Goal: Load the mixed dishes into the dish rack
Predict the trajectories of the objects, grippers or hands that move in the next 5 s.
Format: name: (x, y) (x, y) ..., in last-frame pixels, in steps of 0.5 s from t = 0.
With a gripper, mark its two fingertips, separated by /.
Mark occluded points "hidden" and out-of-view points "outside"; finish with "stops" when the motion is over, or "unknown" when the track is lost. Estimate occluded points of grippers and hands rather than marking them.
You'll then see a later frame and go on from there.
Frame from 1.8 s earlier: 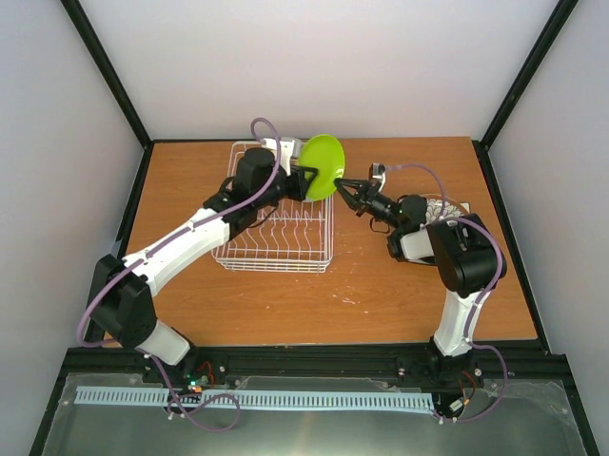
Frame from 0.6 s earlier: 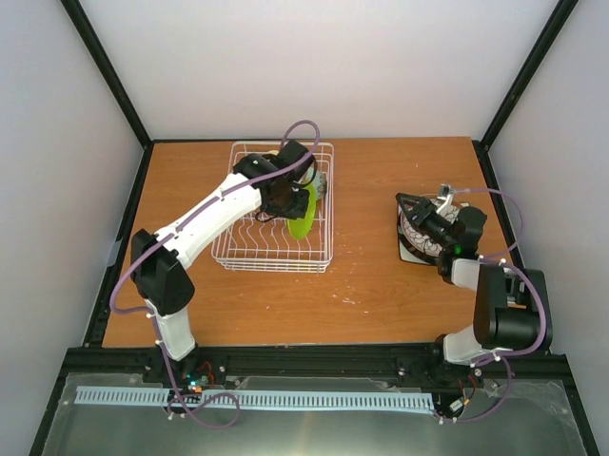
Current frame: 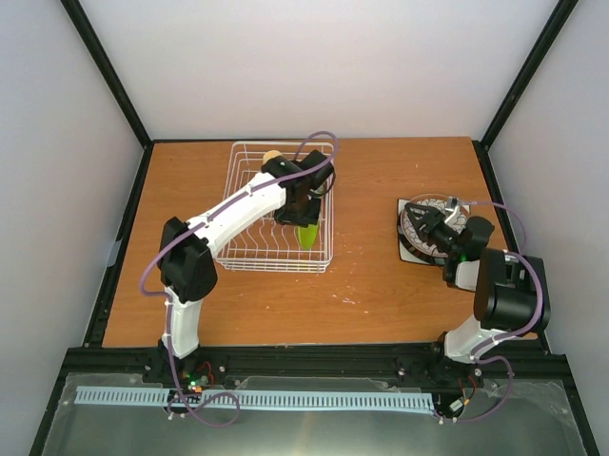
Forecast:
robot's left gripper: (299, 223)/(302, 223) (302, 222)/(305, 222) (299, 223)/(302, 223) (288, 222)/(314, 224) (277, 184)/(316, 185) (321, 157)/(345, 163) (331, 165)/(351, 175) (328, 163)/(349, 174) stops
robot's right gripper: (407, 205)/(409, 212) (409, 209)/(408, 216) (409, 210)/(407, 218) (412, 203)/(411, 209) (421, 188)/(426, 191) (457, 227)/(465, 238) (461, 236)/(469, 248) (464, 241)/(472, 254) (460, 240)/(466, 251) (459, 245)/(461, 249) (457, 245)/(457, 246)

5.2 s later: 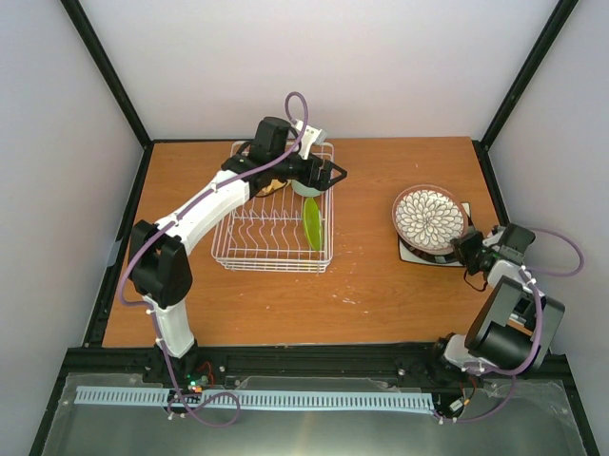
floral patterned plate: (429, 219) (430, 188) (418, 181) (409, 177) (380, 170) (304, 152) (265, 208) (269, 215) (276, 215) (278, 213) (280, 212)
robot's left gripper: (324, 164)/(346, 175) (334, 170)/(353, 179) (373, 185)/(387, 195) (389, 182)/(395, 184) (380, 182)/(383, 183) (277, 154)/(283, 155) (242, 210)/(248, 211) (246, 216)/(252, 216) (256, 214)/(261, 214) (260, 215)/(265, 215) (262, 217)/(268, 217)
robot's right gripper: (453, 241)/(454, 241) (451, 215)/(451, 216) (441, 205)/(441, 206) (434, 202)/(434, 203) (429, 197)/(432, 205) (440, 204)/(450, 216) (432, 213)/(440, 225) (431, 215)/(439, 227) (430, 216)/(438, 228) (428, 217)/(436, 229) (425, 222)/(431, 233)

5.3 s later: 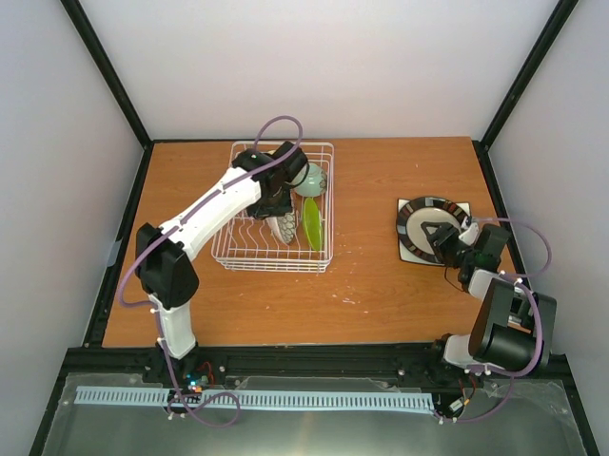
dark-rimmed round plate: (435, 230) (435, 230) (435, 230) (435, 230) (435, 230) (435, 230) (435, 230) (435, 230) (432, 227) (422, 215) (417, 213)
robot's left gripper: (265, 214)/(274, 213) (278, 221)/(294, 220) (259, 220)/(297, 216) (240, 162)/(282, 155) (296, 144)/(332, 153) (328, 163)/(356, 179) (329, 166)/(356, 182) (322, 169)/(349, 185) (318, 167)/(346, 183) (315, 166)/(343, 180) (323, 172)/(349, 187)
robot's right gripper: (423, 224)/(429, 236) (423, 223)/(428, 235) (423, 223)/(428, 235) (433, 221)/(440, 233) (470, 230)/(476, 246) (463, 234)/(466, 250) (466, 236)/(471, 253) (467, 240)/(471, 258) (453, 235)/(458, 251) (444, 235)/(444, 236) (441, 232)/(441, 232)

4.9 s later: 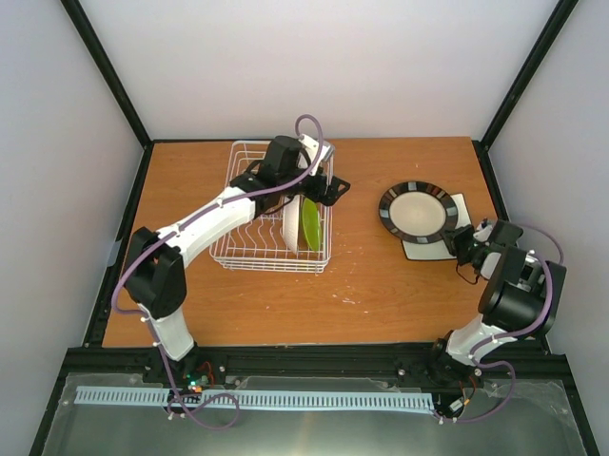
dark-rimmed round plate: (418, 212) (419, 204) (415, 193) (408, 186) (401, 185) (379, 184) (271, 163) (246, 196) (255, 215) (262, 214) (265, 214)
robot's left gripper: (322, 171)/(348, 186) (337, 167)/(361, 182) (349, 167)/(372, 179) (369, 183)/(385, 190) (372, 183)/(373, 183) (364, 180)/(365, 181) (235, 148)/(238, 148) (226, 194)/(229, 194) (233, 209)/(235, 209) (231, 213)/(255, 212) (223, 172)/(266, 169)
robot's right gripper: (442, 232)/(442, 233) (438, 230)/(438, 231) (439, 219)/(438, 220) (425, 212)/(425, 213) (425, 208)/(424, 209) (423, 202)/(418, 212) (418, 212)/(415, 224) (416, 217)/(413, 229) (416, 219)/(413, 231) stops

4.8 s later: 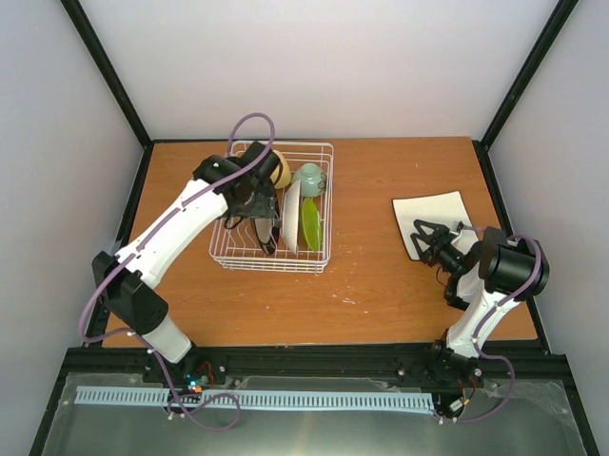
white square plate: (436, 225) (436, 225) (436, 225) (436, 225) (436, 225) (432, 223) (421, 213) (410, 213) (404, 204) (399, 197) (394, 192)
robot's left gripper: (224, 209)/(263, 208) (241, 123)/(279, 129) (365, 191)/(381, 199) (377, 185)/(391, 197) (377, 188)/(391, 200) (376, 192)/(391, 202) (373, 189)/(389, 200) (351, 181)/(366, 189) (325, 153)/(341, 158) (334, 157)/(349, 160) (344, 176)/(359, 176)
robot's right gripper: (415, 221)/(412, 234) (437, 218)/(435, 227) (485, 226)/(497, 245) (468, 251)/(474, 274) (470, 246)/(475, 269) (462, 235)/(466, 254) (450, 236)/(450, 237) (438, 235)/(438, 236) (434, 227)/(434, 228) (431, 217)/(430, 218) (424, 214)/(424, 215)

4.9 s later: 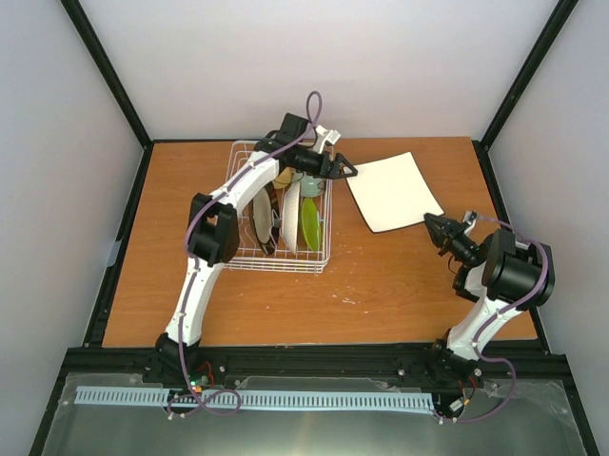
white square plate: (394, 192) (391, 189) (382, 171) (372, 153) (336, 125) (241, 107) (220, 141) (229, 183) (231, 196) stops
robot's left gripper: (342, 174)/(357, 175) (362, 178)/(368, 177) (362, 175)/(363, 175) (364, 156)/(365, 156) (307, 113)/(310, 114) (211, 113)/(215, 113) (203, 138)/(207, 139) (217, 180)/(220, 180) (218, 193)/(222, 193) (218, 189)/(221, 189) (216, 195)/(220, 195)
robot's right gripper: (425, 215)/(425, 215) (423, 210)/(422, 211) (421, 209)/(421, 210) (419, 203)/(415, 212) (416, 209)/(413, 219) (413, 215)/(410, 224) (412, 220)/(409, 228) (410, 223)/(408, 231) (410, 226)/(408, 233) stops

